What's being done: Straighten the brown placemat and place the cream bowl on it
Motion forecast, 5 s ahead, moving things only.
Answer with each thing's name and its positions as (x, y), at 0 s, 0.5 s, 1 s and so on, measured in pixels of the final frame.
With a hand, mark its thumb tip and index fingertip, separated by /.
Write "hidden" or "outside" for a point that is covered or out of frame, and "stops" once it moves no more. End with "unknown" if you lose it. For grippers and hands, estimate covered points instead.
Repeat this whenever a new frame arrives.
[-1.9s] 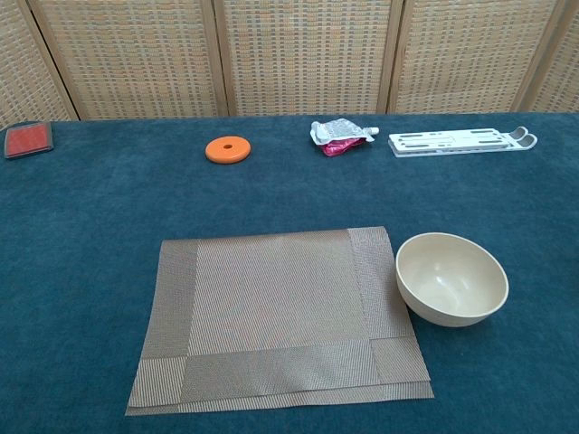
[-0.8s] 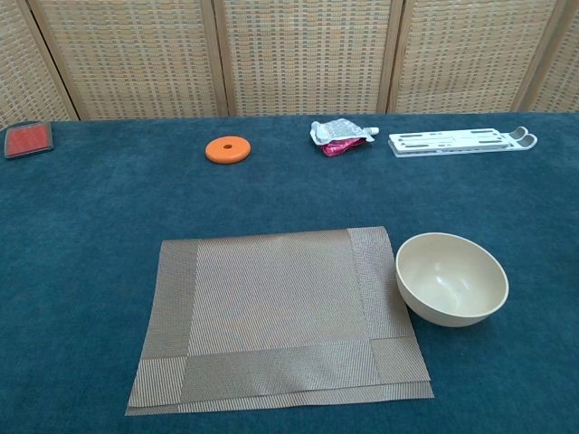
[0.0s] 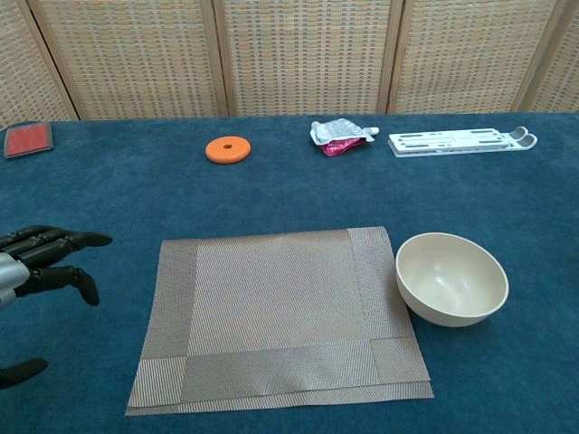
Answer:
brown woven placemat: (279, 321) (279, 321) (279, 321) (279, 321) (280, 319) (280, 317) (277, 321) (269, 325) (262, 314) (256, 288) (256, 262)
left robot hand: (44, 363)/(94, 302) (89, 404)/(154, 325) (110, 408)/(172, 329) (127, 410)/(187, 333) (136, 405)/(191, 334) (147, 393)/(193, 336) (155, 379)/(179, 348) (149, 359)/(165, 336) (148, 269)/(154, 258) (170, 189)/(169, 183) (198, 141)/(199, 124)

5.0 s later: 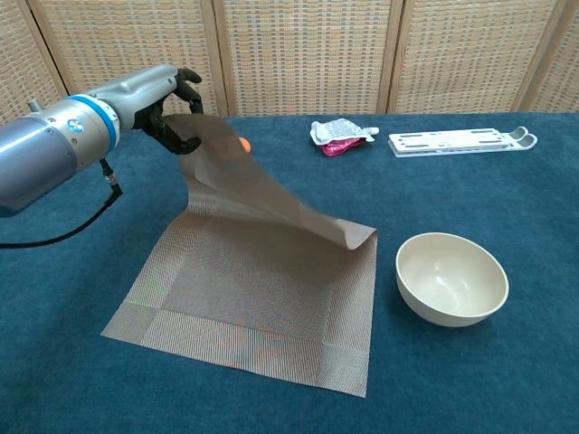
brown woven placemat: (256, 262) (266, 235) (267, 231) (265, 247) stops
cream bowl: (451, 279) (451, 279) (451, 279) (451, 279) (451, 279) (451, 279) (451, 279) (451, 279) (451, 279) (452, 276) (466, 245)
left robot hand: (198, 141)/(199, 124) (202, 125)/(201, 105) (202, 146)/(208, 101) (179, 158)/(190, 88) (74, 187)/(103, 98) (0, 208)/(41, 108) outside outside outside outside outside
right robot hand: outside outside outside outside outside outside (551, 320)/(528, 224) (495, 346)/(472, 287) (462, 343)/(451, 301) (437, 326)/(450, 309) (448, 291)/(469, 277)

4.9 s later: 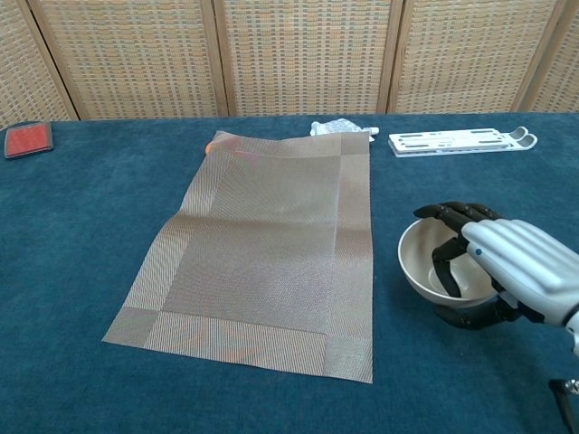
cream bowl: (453, 262) (518, 177) (575, 191) (577, 207) stops
right robot hand: (436, 309)/(457, 296) (495, 216)/(518, 201) (550, 220)/(572, 203) (561, 239)/(559, 200) (557, 244)/(545, 176) (477, 282)/(447, 184) (409, 336)/(379, 223) (371, 374)/(351, 251) (365, 381)/(356, 252) (363, 395)/(355, 269) (353, 388)/(347, 266)

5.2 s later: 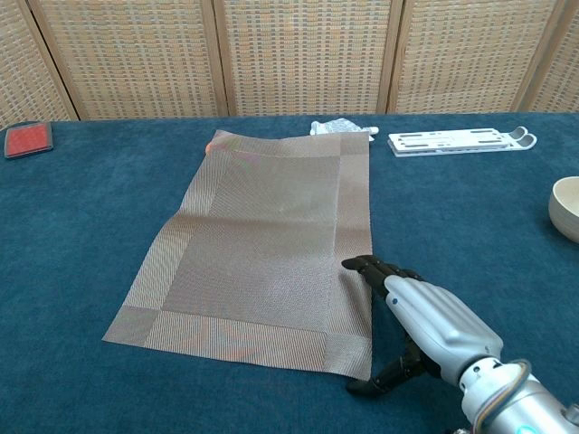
brown woven placemat: (264, 250) (267, 241) (268, 241) (268, 236) (275, 235) (320, 242) (396, 247) (418, 257) stops
left robot hand: outside outside outside outside outside outside outside (8, 225)/(20, 114) (59, 216)/(102, 122) (147, 207)/(177, 159) (197, 216)/(221, 181)
right robot hand: (348, 385)/(344, 264) (351, 339)/(349, 225) (353, 332)/(362, 304) (359, 318)/(372, 309) (387, 295)/(403, 291) (485, 226)/(507, 233) (558, 183)/(573, 193) outside outside outside outside

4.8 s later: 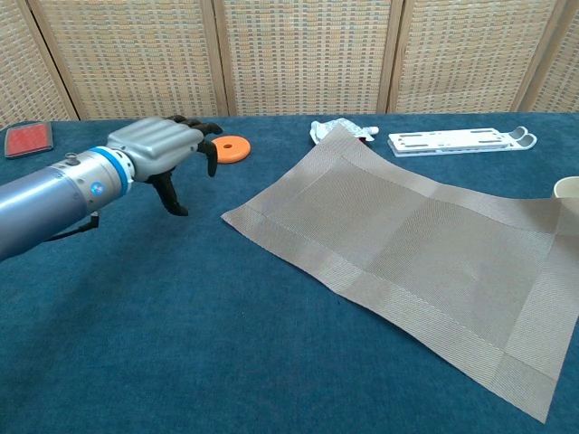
brown woven placemat: (418, 257) (418, 257) (418, 257) (415, 256) (401, 261) (374, 275) (335, 295) (313, 310) (302, 318) (297, 322) (297, 324)
left robot hand: (185, 213)/(212, 175) (213, 219)/(234, 191) (238, 222)/(253, 205) (241, 214)/(249, 208) (226, 223)/(232, 219) (191, 259)/(197, 256) (141, 305)/(148, 303) (113, 350)/(120, 348) (91, 371)/(112, 356) (67, 387)/(135, 311) (56, 299)/(118, 183)

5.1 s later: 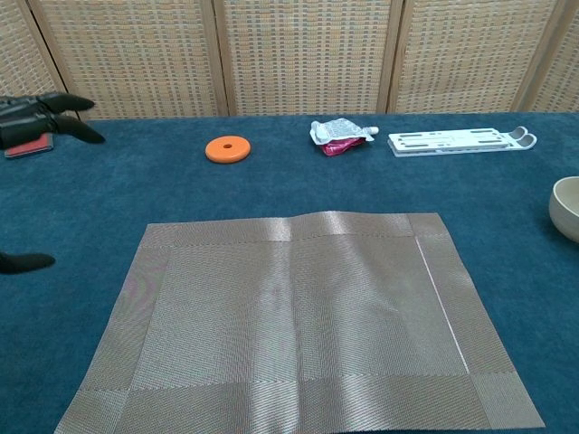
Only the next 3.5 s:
cream bowl: (577, 211) (577, 211) (577, 211) (577, 205) (562, 188) (477, 202) (374, 246) (342, 282)
left robot hand: (52, 260)/(102, 140) (47, 248)/(89, 136) (51, 253)/(93, 146) (52, 254)/(93, 149) (46, 246)/(86, 140) (34, 235)/(74, 125) (24, 231)/(62, 124) (20, 229)/(58, 122)
right robot hand: outside outside outside outside (549, 226)/(572, 208) (483, 250)/(498, 231) (384, 297)/(394, 275) (377, 319)/(376, 302)

